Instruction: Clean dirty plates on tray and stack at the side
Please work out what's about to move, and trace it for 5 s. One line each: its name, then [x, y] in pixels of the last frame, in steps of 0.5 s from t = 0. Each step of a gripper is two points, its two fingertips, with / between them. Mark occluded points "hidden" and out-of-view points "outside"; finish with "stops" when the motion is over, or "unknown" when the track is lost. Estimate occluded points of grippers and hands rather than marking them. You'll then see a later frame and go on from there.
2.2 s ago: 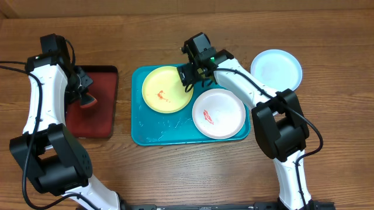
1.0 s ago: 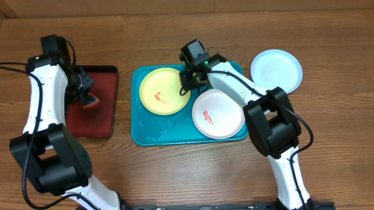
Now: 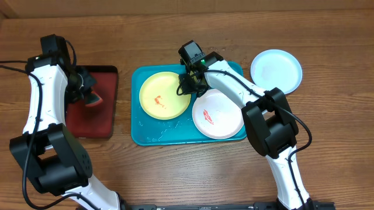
yellow plate: [165, 96] [161, 93] [161, 94] [161, 98] [161, 99] [160, 100] [158, 101] stops
orange sponge with dark scouring side: [91, 96] [121, 87] [152, 87] [153, 85] [160, 96] [161, 105] [152, 105] [157, 99] [147, 104] [144, 107] [149, 111]
robot's left gripper: [89, 92]/[89, 92] [120, 85]/[120, 85] [149, 85]/[150, 85] [151, 84]/[151, 84] [162, 95]/[162, 95] [162, 103]/[162, 103] [144, 100]/[144, 100] [161, 95]/[161, 95] [134, 108]/[134, 108] [157, 96]/[157, 96] [161, 111]/[161, 111]
robot's right gripper: [188, 89]/[188, 89] [184, 85]/[184, 85] [182, 93]/[191, 91] [186, 94]/[186, 94] stops

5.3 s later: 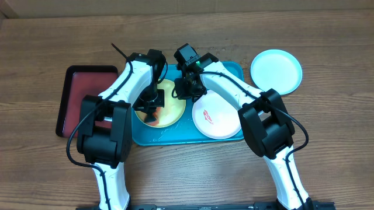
yellow plate: [160, 103] [159, 100] [162, 97] [162, 98] [161, 99] [162, 98] [162, 98] [165, 92] [173, 76] [187, 62] [223, 55]
orange sponge with dark scouring side: [153, 114] [143, 103] [156, 100] [158, 110] [136, 97] [122, 101] [108, 104] [99, 107] stops
robot's left gripper: [149, 113]/[149, 113] [142, 99]/[142, 99] [161, 98]/[161, 98] [157, 110]/[157, 110] [133, 93]/[133, 93] [99, 94]/[100, 94] [98, 104]/[98, 104] [87, 110]/[105, 97] [85, 111]/[107, 97] stops
robot's right gripper: [184, 96]/[184, 96] [184, 96]/[184, 96] [187, 93]/[187, 93] [186, 93]/[186, 93] [186, 94]/[186, 94] [185, 94]/[186, 94] [185, 94]/[186, 94] [189, 79]/[189, 79] [191, 58]/[191, 58] [193, 52]/[193, 52] [202, 55]/[202, 55]

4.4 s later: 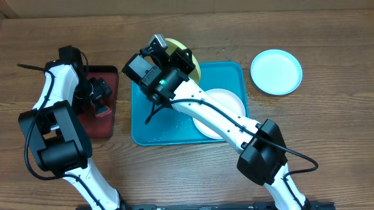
yellow plate: [180, 63] [216, 56] [252, 50] [266, 58] [275, 70] stops
white plate: [219, 114] [219, 114] [219, 114] [219, 114] [219, 114] [219, 114] [219, 114] [217, 114] [212, 112] [203, 108] [192, 105]
robot's right gripper: [192, 53]/[192, 53] [193, 56]/[193, 56] [272, 53]/[272, 53] [308, 72]/[308, 72] [285, 69]/[303, 81] [232, 83]/[253, 80] [227, 105]/[244, 98] [232, 109]/[240, 107] [235, 113]/[239, 112] [226, 103]/[228, 103] [216, 98]/[217, 98]

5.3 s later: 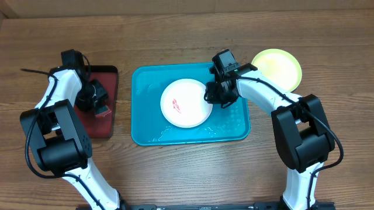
white plate: [186, 103] [186, 103] [186, 100] [178, 101] [174, 103] stops
orange sponge with dark scouring side: [100, 107] [95, 99] [91, 91] [94, 88] [138, 90] [159, 96] [171, 101] stops
robot's left gripper: [93, 106]/[103, 99] [99, 107]/[99, 107] [89, 88]/[89, 87] [94, 84]/[94, 84] [139, 84]/[139, 84] [172, 87]/[172, 87] [172, 98]/[172, 98] [162, 98]/[168, 97] [159, 94]/[172, 93] [163, 97]/[169, 97] [170, 99]/[171, 99]
robot's right gripper: [210, 100]/[211, 100] [210, 99]/[211, 99] [211, 97]/[211, 97] [203, 98]/[203, 98] [199, 100]/[199, 100] stops

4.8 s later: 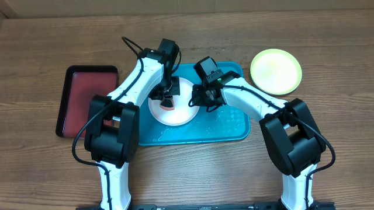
orange sponge with dark scouring side: [168, 101] [168, 108] [159, 97] [181, 98] [158, 97] [179, 102] [176, 96] [172, 92] [173, 107] [149, 99] [116, 97]
robot's left gripper: [168, 98]/[168, 98] [167, 105]/[167, 105] [160, 93]/[160, 93] [182, 97]/[182, 97] [156, 94]/[157, 94] [185, 94]/[185, 94] [166, 104]/[166, 104] [176, 87]/[176, 87] [170, 109]/[170, 109] [142, 90]/[142, 90] [110, 84]/[110, 83]

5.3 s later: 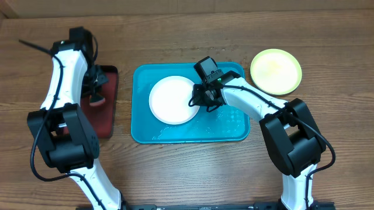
white plate: [175, 100] [175, 100] [175, 91] [181, 69] [197, 62] [212, 55] [271, 53] [285, 63] [279, 68] [275, 71] [275, 71]
orange sponge with dark scouring side: [96, 96] [93, 105] stops
robot's left gripper: [93, 93]/[93, 93] [87, 103]/[99, 95] [72, 96]/[96, 79] stops
robot's right gripper: [200, 100]/[200, 100] [200, 100]/[200, 100] [201, 82]/[201, 82] [205, 57]/[205, 57] [205, 42]/[205, 42] [221, 54]/[221, 54] [306, 61]/[306, 61] [308, 74]/[308, 74] [301, 71]/[308, 76] [294, 75]/[305, 83] [277, 80]/[298, 97]

